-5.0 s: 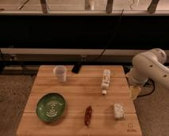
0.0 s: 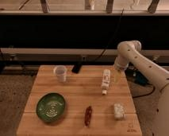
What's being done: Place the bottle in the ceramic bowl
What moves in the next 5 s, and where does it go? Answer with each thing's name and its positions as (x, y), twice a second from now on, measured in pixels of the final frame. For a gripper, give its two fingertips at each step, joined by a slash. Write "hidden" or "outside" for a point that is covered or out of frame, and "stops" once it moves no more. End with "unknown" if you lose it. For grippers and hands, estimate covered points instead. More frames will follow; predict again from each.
robot's right gripper: (115, 84)/(113, 70) (112, 82)/(111, 69) (110, 83)/(109, 70) (110, 84)/(108, 72) (109, 81)/(110, 70) (108, 81)/(112, 70) (107, 80)/(113, 70) (105, 81)/(114, 72) (102, 79)/(112, 72) (100, 79)/(110, 71) (101, 81)/(111, 73)

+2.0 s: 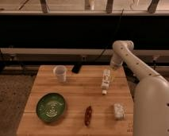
robot's right gripper: (109, 81)/(110, 70) (108, 81)/(112, 70) (107, 80)/(113, 70) (105, 81)/(114, 72) (102, 79)/(112, 72) (100, 79)/(110, 71) (101, 81)/(111, 73) (100, 83)/(110, 75) (102, 81)/(106, 78) (103, 82)/(107, 79) (100, 83)/(107, 78)

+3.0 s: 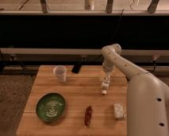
clear plastic bottle with white label: (106, 81) (105, 82) (105, 82) (104, 82) (104, 82) (103, 82) (103, 82) (102, 82) stops
robot's right gripper: (101, 81)/(111, 73) (100, 83)/(110, 75) (102, 81)/(106, 78) (103, 82)/(107, 79) (100, 83)/(107, 78) (100, 82)/(102, 80) (98, 81)/(99, 80) (94, 84)/(99, 79) (95, 83)/(99, 79) (96, 82)/(98, 80) (96, 82)/(97, 80)

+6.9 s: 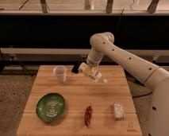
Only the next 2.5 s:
clear plastic bottle with white label: (92, 73) (87, 72) (84, 73) (80, 74) (75, 77) (68, 83)
robot's right gripper: (87, 75)/(88, 72) (82, 74)/(83, 71) (79, 75)/(80, 72) (75, 76)/(76, 73) (69, 79)/(70, 76) (61, 85)/(62, 82)

